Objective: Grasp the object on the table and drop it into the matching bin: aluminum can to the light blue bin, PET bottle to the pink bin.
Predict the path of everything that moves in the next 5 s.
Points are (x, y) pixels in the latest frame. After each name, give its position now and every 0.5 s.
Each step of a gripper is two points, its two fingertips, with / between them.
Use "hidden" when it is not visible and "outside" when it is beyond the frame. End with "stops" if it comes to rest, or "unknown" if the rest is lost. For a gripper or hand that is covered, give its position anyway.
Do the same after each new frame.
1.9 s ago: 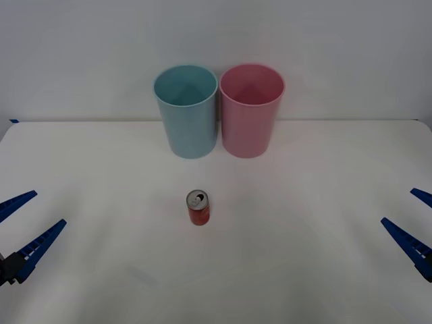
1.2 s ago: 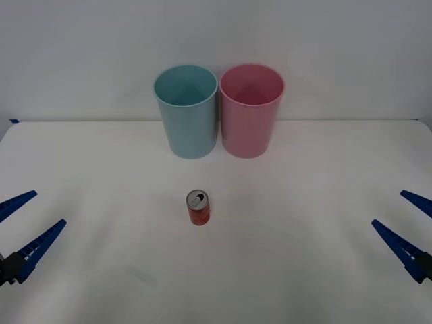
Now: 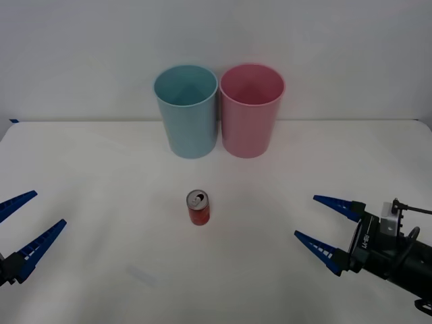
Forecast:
red aluminum can: (198, 207) (198, 207) (198, 207) (198, 207) (198, 207) (198, 207) (198, 207) (198, 207) (199, 206) (201, 199) (207, 180)
robot's right gripper: (299, 233)/(316, 200) (274, 226)/(290, 193) (246, 221)/(263, 190) (223, 222)/(241, 191) (205, 225)/(224, 192) (188, 224)/(209, 192) (180, 223)/(201, 191) (185, 213)/(197, 195) (190, 203)/(192, 201) (190, 193)/(191, 191) (197, 174)/(199, 172)

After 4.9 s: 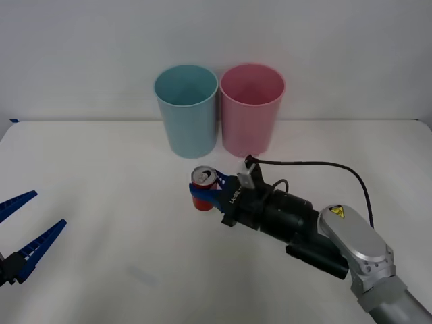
red aluminum can: (204, 188) (214, 156) (226, 116) (229, 74) (211, 53) (194, 48) (189, 46) hidden hidden hidden hidden
robot's right gripper: (194, 180)/(196, 178) (205, 149)/(207, 147) (217, 100)/(219, 98) (223, 56)/(225, 54) (202, 35)/(205, 34) (183, 34)/(185, 34) (179, 35)/(184, 34) (165, 37)/(199, 28) (170, 46)/(205, 35) (191, 71)/(224, 52) (238, 120)/(267, 92)

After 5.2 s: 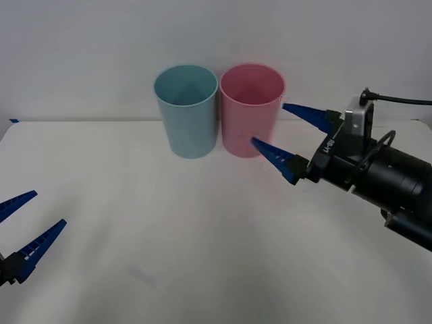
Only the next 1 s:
robot's right gripper: (258, 141)/(286, 111) (303, 184)/(329, 148) (340, 224)/(364, 184)

